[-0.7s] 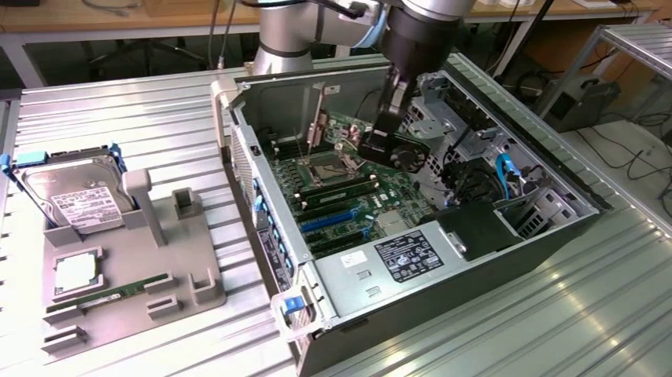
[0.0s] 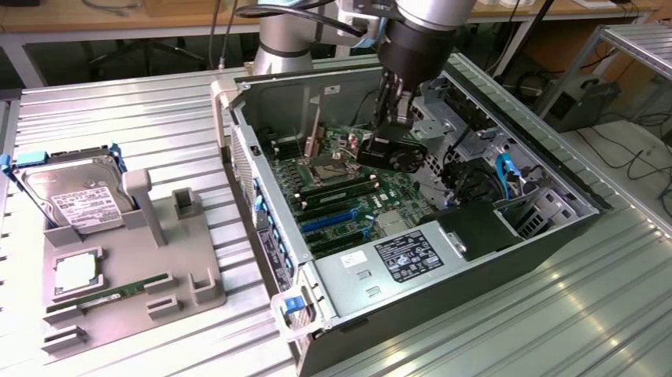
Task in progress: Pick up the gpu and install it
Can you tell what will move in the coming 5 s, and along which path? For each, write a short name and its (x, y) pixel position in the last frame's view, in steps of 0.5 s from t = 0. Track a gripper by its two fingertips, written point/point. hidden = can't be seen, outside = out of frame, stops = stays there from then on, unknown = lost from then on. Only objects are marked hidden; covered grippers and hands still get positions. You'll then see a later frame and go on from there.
graphics card with black fan: (372, 148) (370, 152) (368, 156) (365, 160) (364, 165) (359, 172) (351, 179) (341, 186) (337, 192) (335, 197) (333, 205)
gripper: (376, 141)/(377, 149) (375, 145)/(376, 153) (373, 148)/(376, 157) (372, 151)/(376, 160) (371, 155)/(376, 163) (369, 159)/(375, 167) (357, 169)/(363, 177) (345, 177)/(350, 185) (341, 182)/(346, 191) (338, 188)/(343, 197) (334, 199)/(339, 207)

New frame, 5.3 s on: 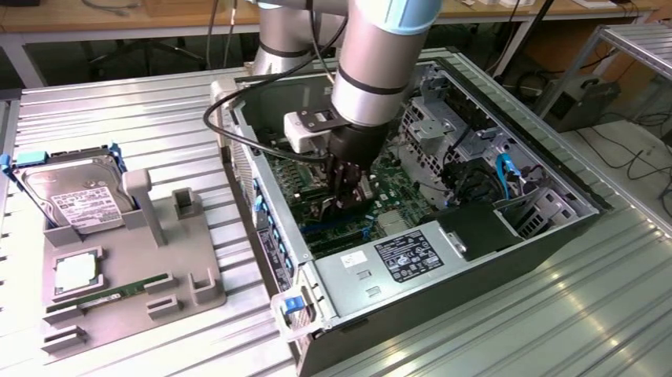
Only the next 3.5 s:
gripper: (333, 202)/(337, 210) (332, 190)/(341, 206) (332, 187)/(341, 202) (330, 189)/(334, 196) (331, 193)/(332, 193) (331, 197)/(331, 197) stops

